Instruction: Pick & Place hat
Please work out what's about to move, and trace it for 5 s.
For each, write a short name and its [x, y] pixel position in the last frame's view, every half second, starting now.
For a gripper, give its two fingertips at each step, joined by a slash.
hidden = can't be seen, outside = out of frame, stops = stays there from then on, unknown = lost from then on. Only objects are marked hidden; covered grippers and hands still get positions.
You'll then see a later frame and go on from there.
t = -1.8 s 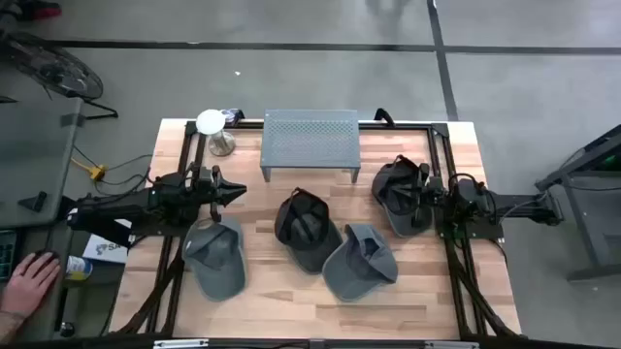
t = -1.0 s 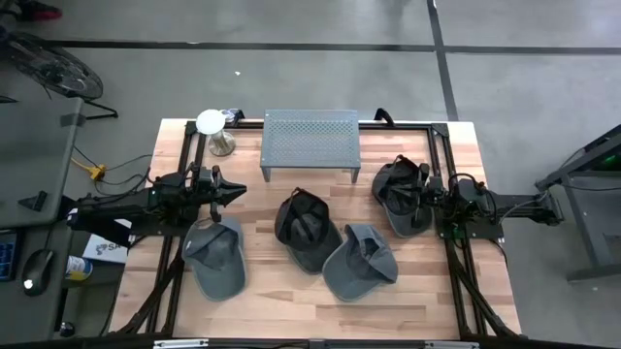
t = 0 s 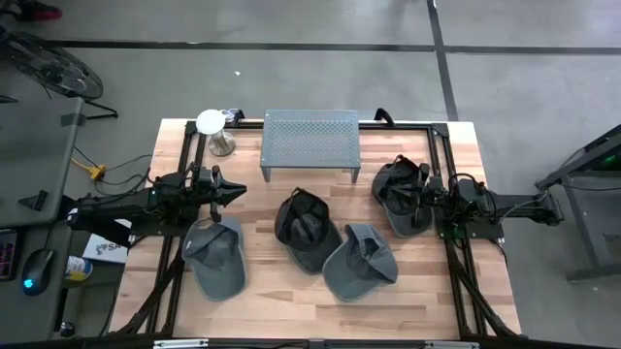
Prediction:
robot's right gripper: [391, 189]/[391, 188] [391, 189]/[391, 188] [391, 189]/[391, 188] [391, 189]/[391, 188] [391, 189]/[391, 189] [399, 177]/[399, 177] [408, 168]/[408, 168] [395, 179]/[394, 172] [391, 187]/[385, 172] [386, 185]/[382, 172] [386, 180]/[385, 175]

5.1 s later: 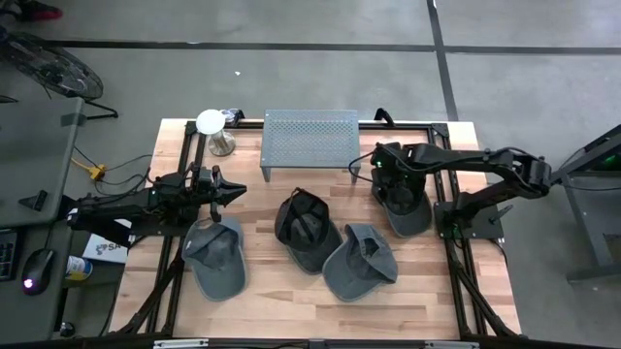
black baseball cap: [402, 196] [405, 198] [389, 180] [381, 168] [384, 165] [382, 159] [374, 158] [357, 164] [345, 168] [338, 168] [340, 166]
robot's left gripper: [247, 190]/[247, 192] [247, 190]/[247, 192] [247, 190]/[247, 192] [247, 190]/[247, 192] [247, 190]/[247, 192] [242, 177]/[242, 180] [232, 165]/[232, 167] [270, 156]/[269, 163] [303, 148]/[300, 169] [313, 152]/[310, 174] [312, 153]/[310, 170]
robot's right gripper: [386, 178]/[385, 175] [390, 177]/[390, 176] [392, 160]/[392, 160] [399, 144]/[399, 144] [396, 143]/[396, 143] [395, 133]/[395, 133] [388, 127]/[388, 127] [368, 133]/[368, 133] [354, 139]/[354, 139] [345, 138]/[345, 138] [346, 136]/[346, 136]

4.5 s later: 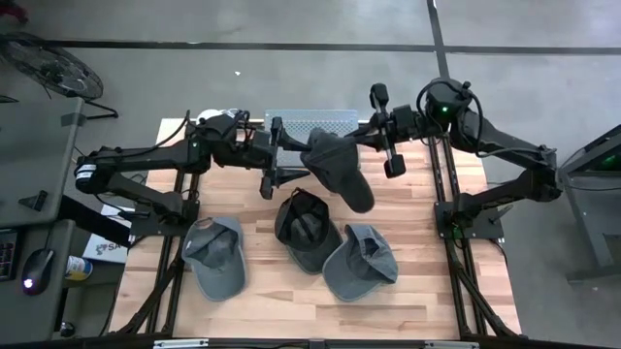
black baseball cap: [338, 168] [340, 166] [342, 164] [344, 163] [336, 144] [333, 125] [333, 120] [336, 123] [331, 124] [330, 133] [334, 131]
robot's left gripper: [313, 152]/[310, 174] [312, 153]/[310, 170] [311, 163]/[311, 164] [311, 160]/[311, 162] [314, 135]/[314, 136] [334, 118]/[334, 119] [334, 108]/[335, 108] [337, 114]/[337, 115] [339, 120]/[339, 120] [338, 119]/[339, 119] [335, 112]/[338, 120]
robot's right gripper: [345, 138]/[345, 138] [346, 136]/[346, 136] [345, 134]/[345, 134] [352, 113]/[353, 110] [383, 109]/[390, 94] [356, 134]/[362, 119] [340, 128]/[352, 110] [334, 122]/[346, 105] [332, 123]/[341, 107] [334, 119]/[335, 119] [337, 117]/[337, 117]

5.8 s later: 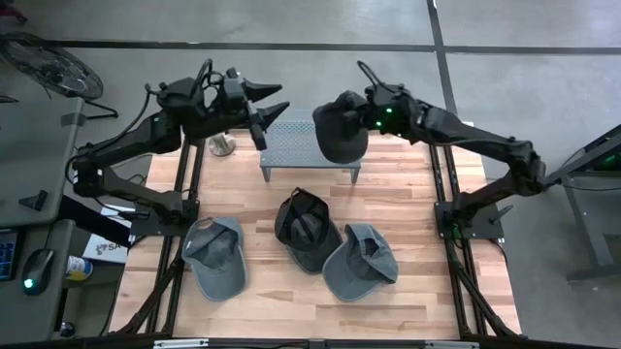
robot's left gripper: [282, 88]/[289, 103] [278, 100]/[285, 114] [272, 101]/[280, 116] [270, 102]/[278, 117] [270, 103]/[278, 117] [270, 102]/[278, 117] [270, 103]/[278, 117] [270, 103]/[279, 116] [270, 103]/[279, 116] [265, 101]/[273, 113] [264, 102]/[272, 114]

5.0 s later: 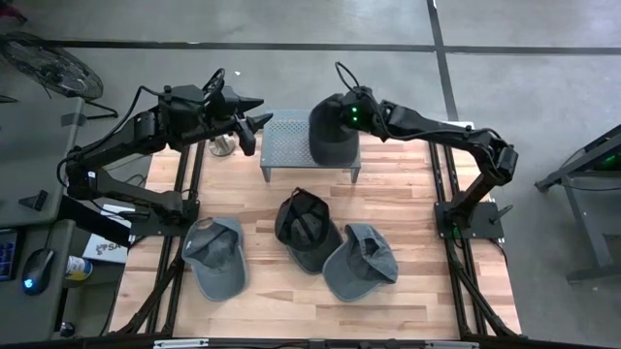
robot's left gripper: [264, 102]/[272, 114] [264, 102]/[272, 115] [264, 103]/[272, 115] [264, 103]/[272, 115] [269, 110]/[275, 123] [274, 136]/[276, 149] [273, 187]/[272, 202] [271, 218]/[271, 232] [272, 226]/[272, 240] stops
robot's right gripper: [337, 110]/[337, 110] [336, 113]/[336, 113] [334, 112]/[338, 112] [331, 113]/[339, 109] [361, 110]/[366, 102] [378, 161]/[382, 152] [369, 208]/[375, 199] [360, 237]/[368, 230] [366, 236]/[376, 231] [368, 220]/[377, 213] [374, 226]/[381, 219]

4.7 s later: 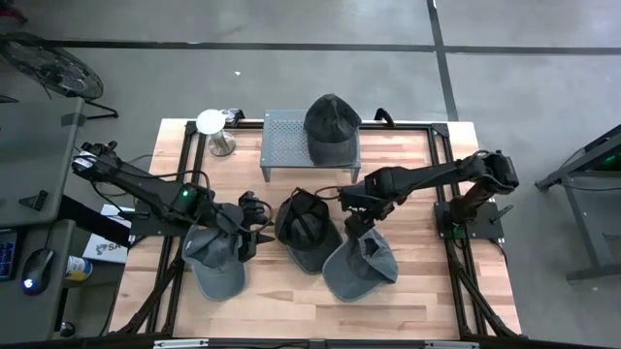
blue-grey baseball cap: [360, 264] [360, 264] [359, 264] [358, 266] [356, 269] [355, 269] [355, 269] [355, 269] [356, 268] [354, 261] [350, 249]
robot's right gripper: [368, 223]/[376, 216] [372, 226]/[378, 221] [369, 241]/[373, 235] [369, 245]/[373, 238] [369, 241]/[373, 232] [372, 237]/[374, 228] [369, 243]/[370, 233] [369, 246]/[370, 236] [370, 242]/[370, 239] [367, 237]/[367, 237] [361, 227]/[361, 227]

